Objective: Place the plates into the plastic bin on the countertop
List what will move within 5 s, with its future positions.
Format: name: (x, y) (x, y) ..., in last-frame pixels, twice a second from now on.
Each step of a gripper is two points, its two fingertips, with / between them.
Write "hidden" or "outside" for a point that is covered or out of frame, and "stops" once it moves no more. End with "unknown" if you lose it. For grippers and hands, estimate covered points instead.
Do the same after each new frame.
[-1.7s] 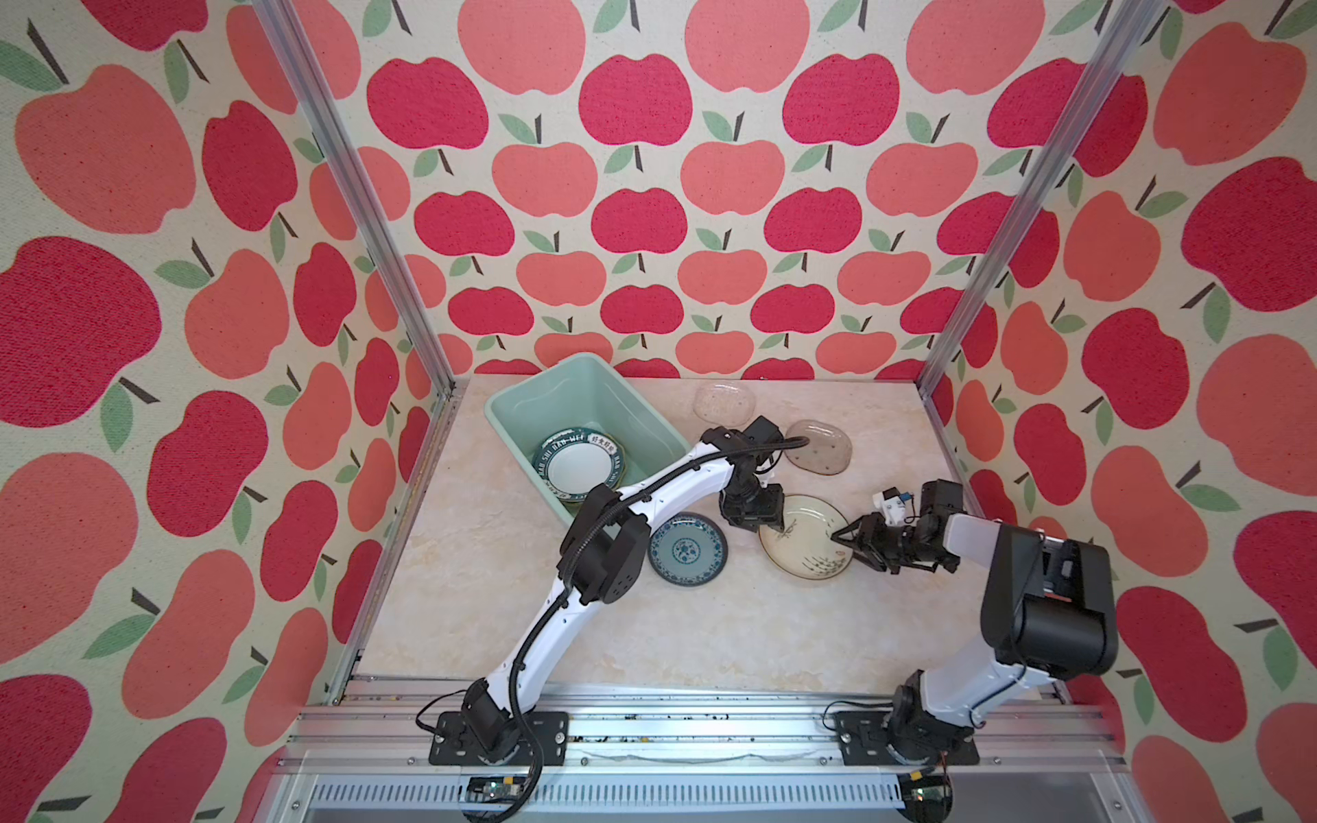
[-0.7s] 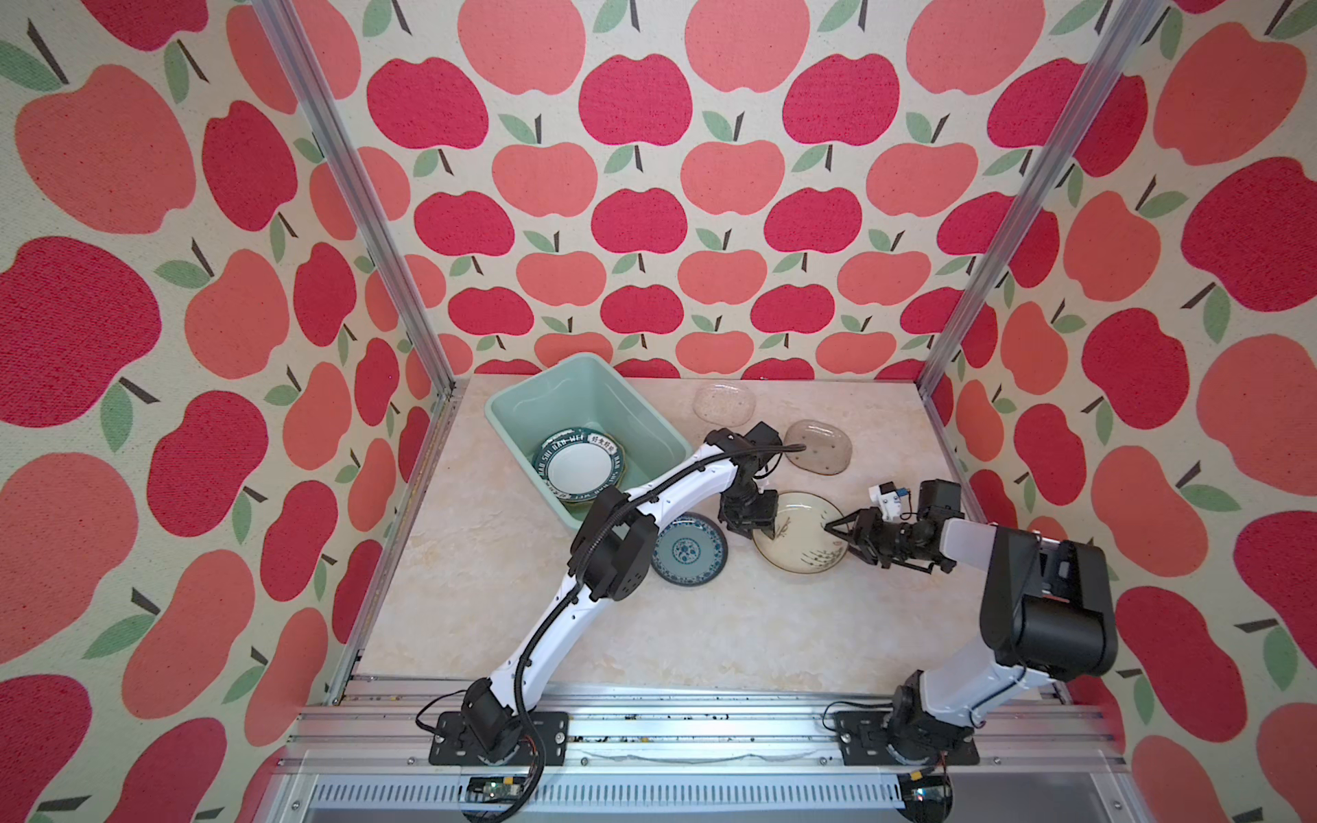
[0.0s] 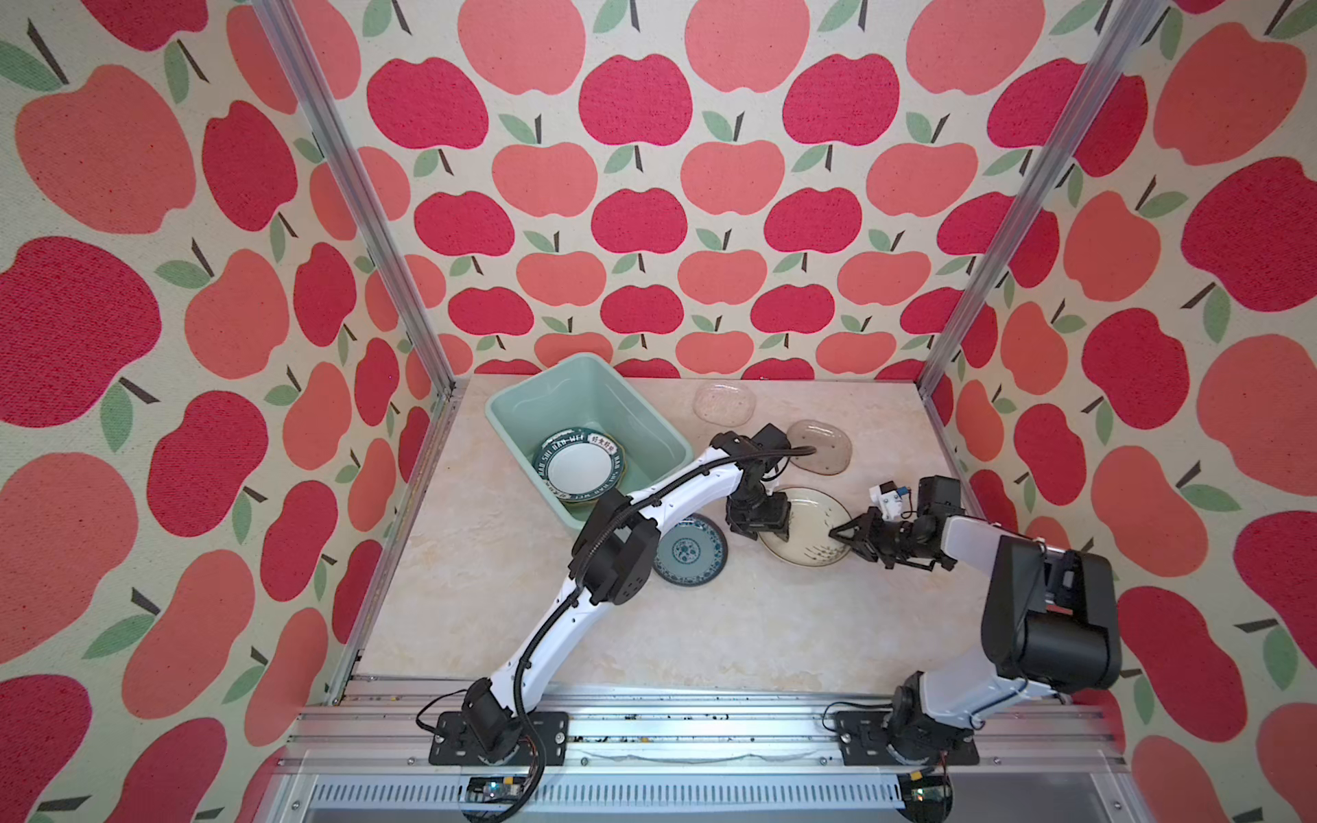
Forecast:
cream plate: (805, 527) (822, 496) (819, 468) (738, 451) (657, 433) (590, 425) (578, 449) (573, 457) stops
left gripper: (788, 537)/(755, 539) (779, 471)/(759, 496) (758, 420)/(748, 464) (689, 433)/(682, 478) (619, 446)/(616, 493) (566, 457)/(565, 505) (574, 459)/(571, 508) (576, 459)/(574, 508) (576, 458)/(575, 508) (574, 456)/(576, 505) (566, 445)/(577, 493)
right gripper: (829, 533)/(840, 541) (850, 500)/(859, 508) (849, 470)/(858, 478) (765, 452)/(773, 461) (681, 434)/(687, 444) (609, 425)/(616, 436) (593, 447)/(602, 460) (584, 457)/(595, 470) (580, 456)/(592, 472) (579, 446)/(588, 474) (570, 422)/(575, 458)

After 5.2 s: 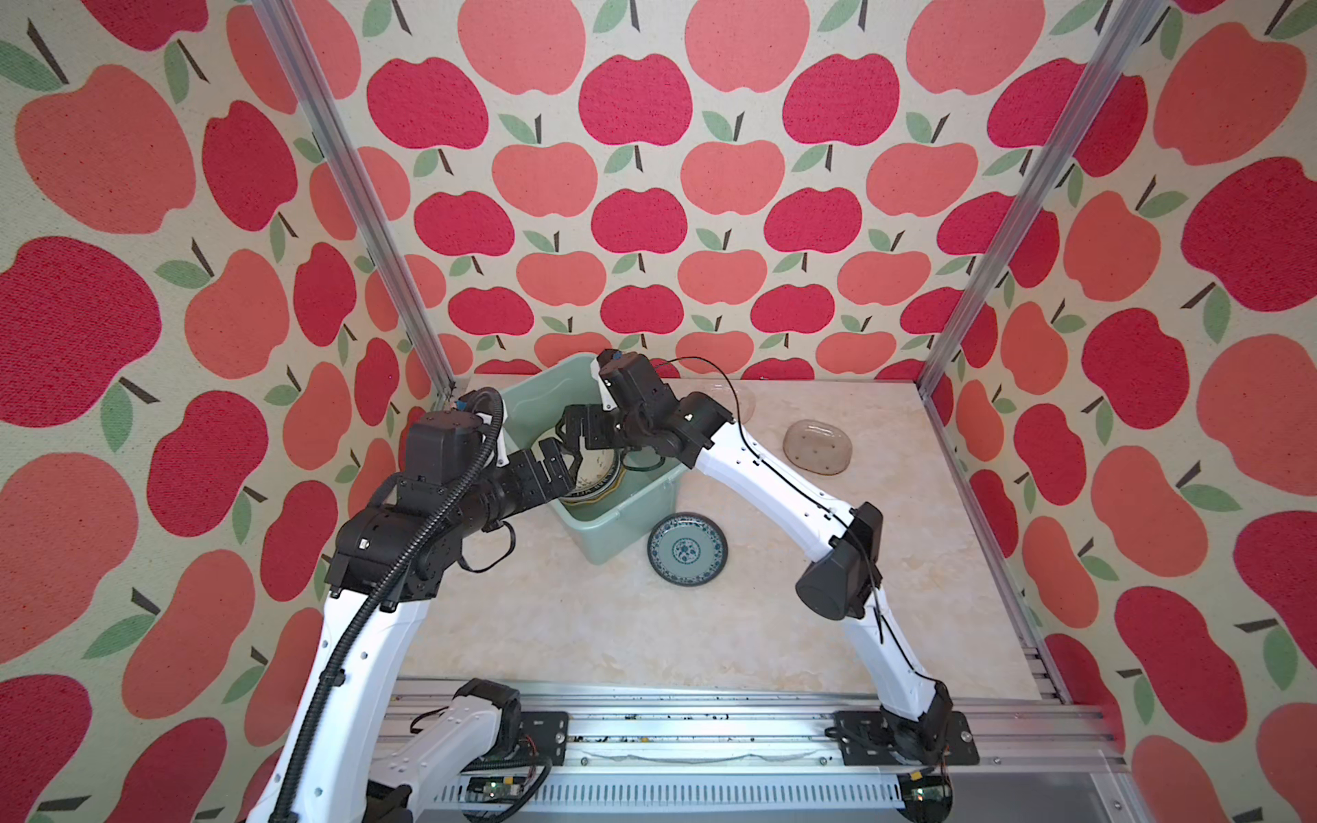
left gripper: (562, 438)/(578, 486) (621, 471)/(643, 503) (688, 514)/(700, 550) (696, 525)/(701, 558) (703, 527)/(705, 560) (694, 544)/(699, 576) (681, 565)/(690, 595) (669, 586)/(681, 615) stops
right gripper: (564, 409)/(568, 446) (679, 444)/(701, 468) (760, 498)/(790, 519) (746, 515)/(775, 537) (735, 517)/(760, 541) (723, 515)/(747, 534) (711, 512)/(735, 525) (700, 510)/(722, 516) (698, 522)/(717, 527) (701, 541)/(713, 546) (706, 551)/(716, 556)

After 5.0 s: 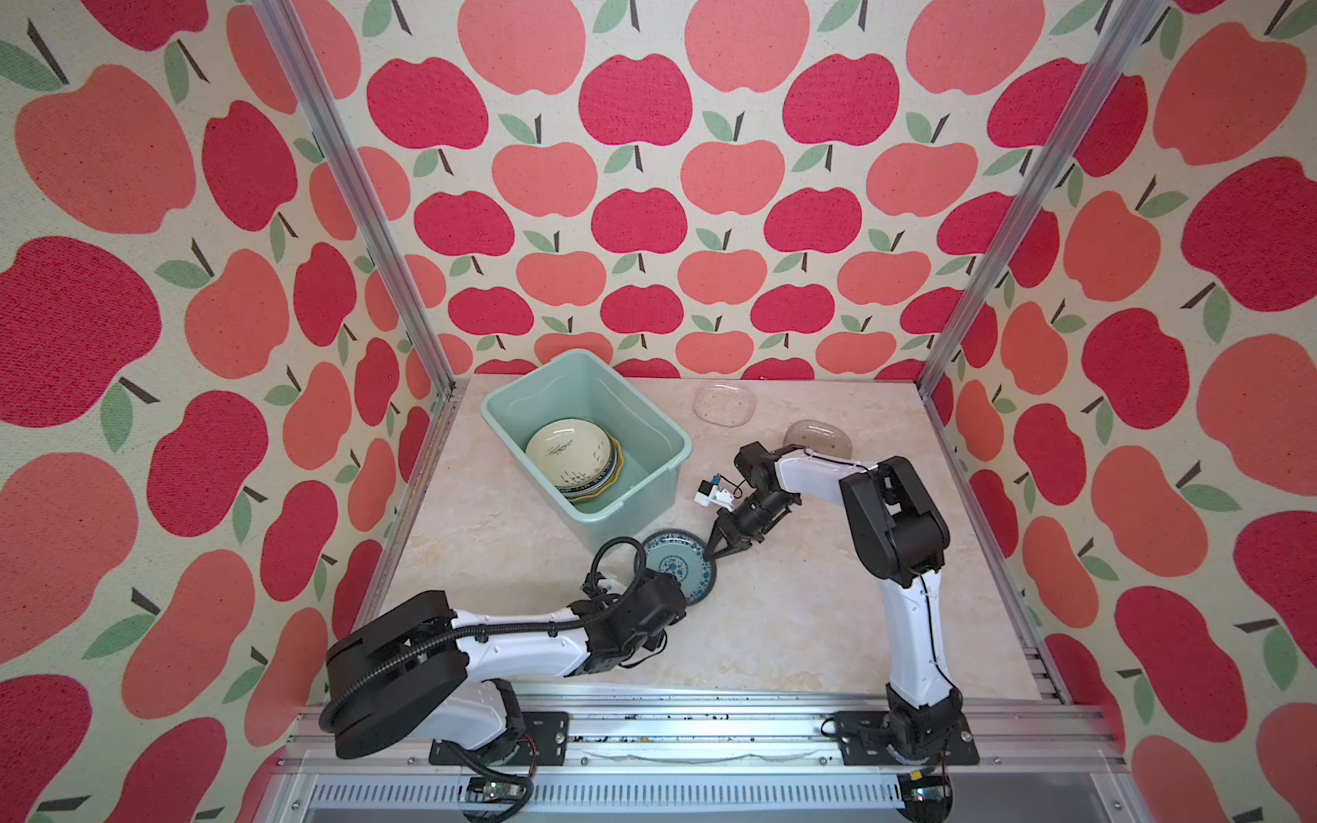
blue patterned plate: (675, 566) (708, 553) (720, 527) (710, 508) (702, 502) (700, 496) (700, 476) (700, 456) (677, 416) (620, 416) (585, 427)
left gripper: (671, 578)/(681, 609) (661, 560)/(675, 603) (630, 514)/(638, 549) (673, 512)/(669, 535) (675, 508)/(667, 529) (671, 502)/(663, 525) (659, 490)/(659, 516) (647, 478)/(655, 508) (595, 457)/(601, 504) (561, 458)/(573, 508) (546, 463)/(558, 516)
right gripper: (706, 551)/(716, 556) (745, 541)/(753, 549) (757, 518)/(766, 527) (751, 502)/(757, 512) (743, 496)/(751, 506) (737, 490)/(745, 500) (730, 469)/(738, 479) (724, 448)/(730, 458) (700, 407)/(708, 418) (641, 407)/(645, 421) (603, 420)/(604, 434)

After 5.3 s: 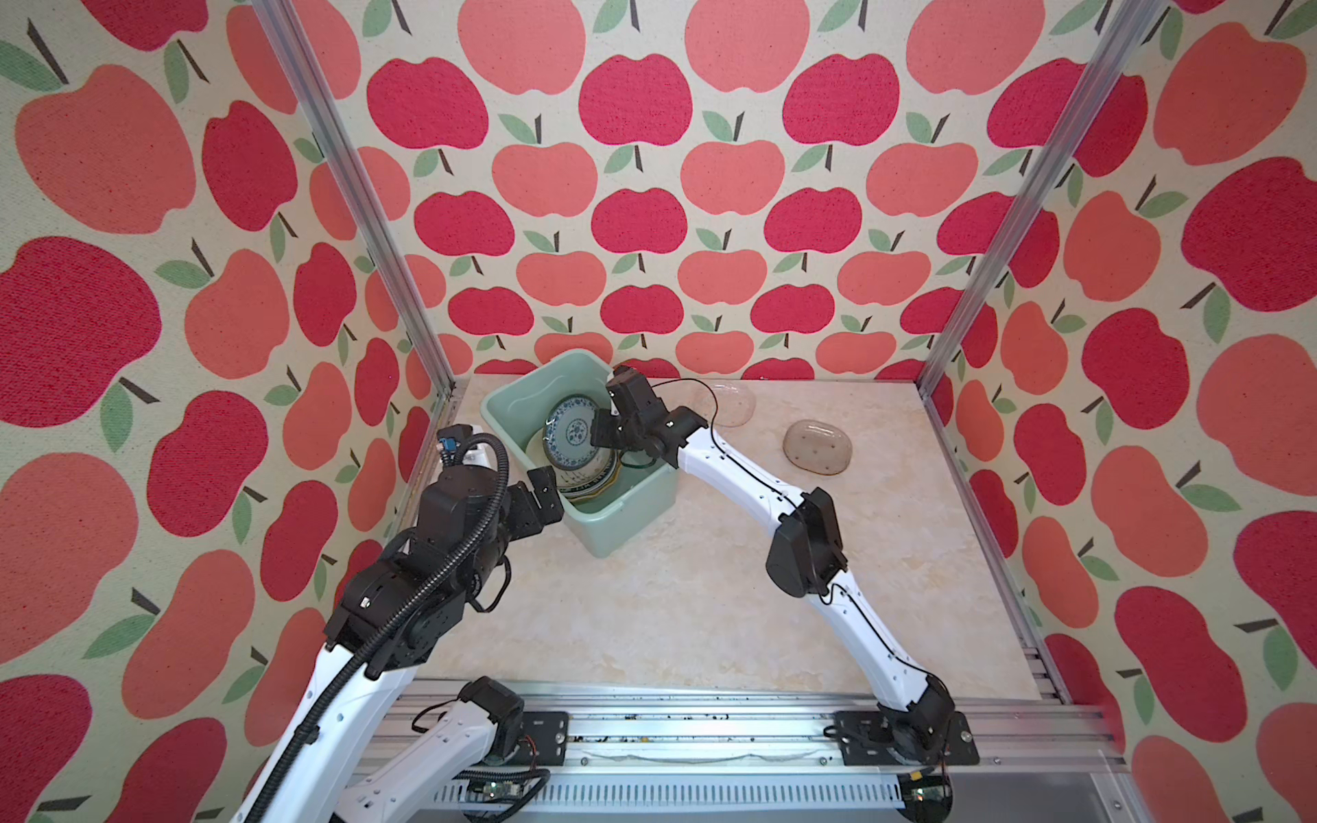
left gripper: (549, 467)/(562, 518) (552, 471)/(564, 523) (547, 473)/(560, 525) (544, 473)/(558, 523) (540, 472)/(553, 523) (536, 470)/(549, 520) (537, 464)/(550, 515) (579, 439)/(590, 485) (667, 428)/(670, 473) (726, 430)/(722, 477) (714, 420)/(711, 466)
right gripper: (593, 426)/(593, 440) (589, 432)/(591, 446) (586, 432)/(591, 446) (585, 432)/(589, 446) (584, 431)/(589, 446) (586, 426)/(587, 445) (584, 418)/(584, 441) (618, 370)/(631, 400) (702, 366)/(723, 394) (755, 398)/(778, 419) (745, 409)/(769, 429)

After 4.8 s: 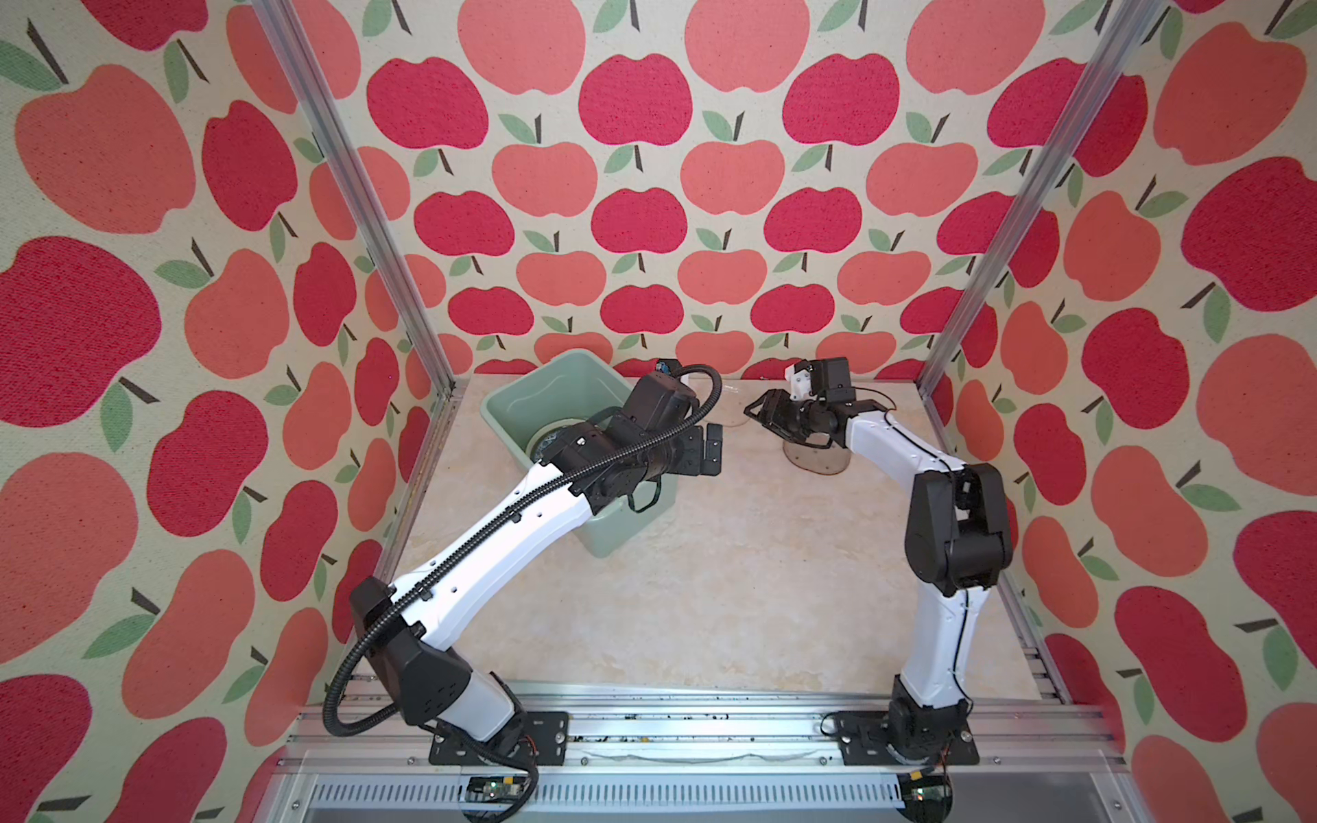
clear glass plate: (722, 403) (722, 403) (722, 403) (721, 405) (725, 392) (706, 374) (637, 378) (577, 406) (568, 436) (566, 453) (566, 455)
left gripper: (722, 426)/(718, 473) (701, 410)/(701, 456) (703, 411)/(702, 456) (701, 409)/(700, 454) (682, 402)/(684, 451) (618, 432)/(623, 483) (550, 471)/(559, 524) (526, 485)/(536, 539) stops
right gripper: (745, 407)/(770, 428) (745, 411)/(768, 430) (744, 411)/(761, 427) (742, 411)/(752, 421) (748, 398)/(756, 406) (734, 379)/(742, 388) (671, 383)/(677, 393) (606, 410)/(611, 420) (582, 435)/(588, 446) (576, 444)/(586, 461) (574, 438)/(584, 465)

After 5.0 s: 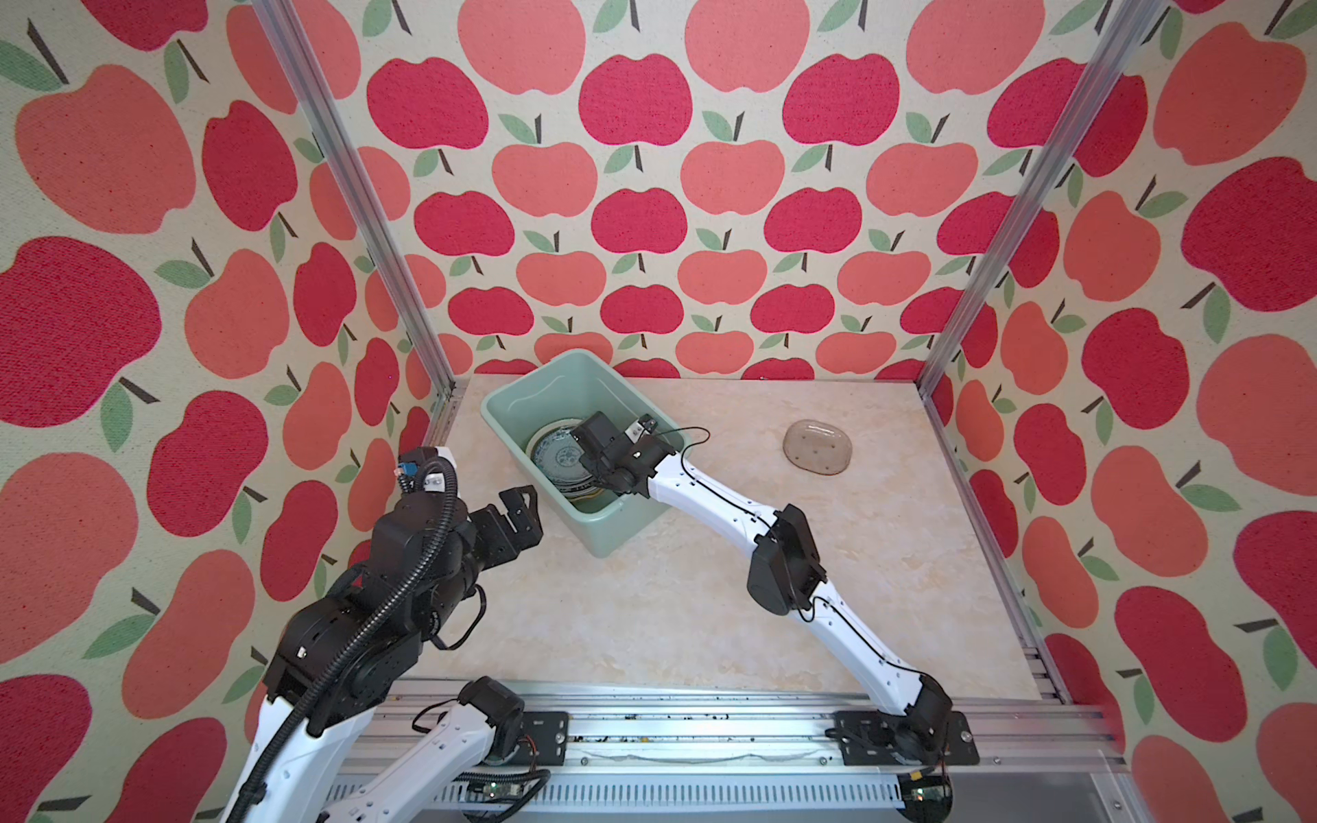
brown tinted glass plate: (817, 446) (817, 446) (817, 446) (817, 446) (817, 446) (818, 445) (820, 444) (821, 442) (805, 402) (731, 378) (665, 377)
left gripper: (533, 486)/(541, 539) (533, 477)/(541, 533) (560, 449)/(562, 504) (691, 395)/(696, 444) (798, 428)/(792, 473) (798, 427)/(792, 474) (797, 427)/(791, 475) (796, 426)/(790, 475) (693, 432)/(691, 484) (584, 458)/(586, 506) (558, 463)/(564, 508)
right gripper: (574, 438)/(584, 465) (574, 422)/(578, 455) (632, 364)/(638, 389) (819, 414)/(840, 434) (852, 461)/(873, 486) (849, 460)/(866, 480) (846, 460)/(859, 475) (844, 459)/(852, 469) (833, 417)/(841, 426) (763, 386)/(769, 396) (700, 379)/(704, 389)

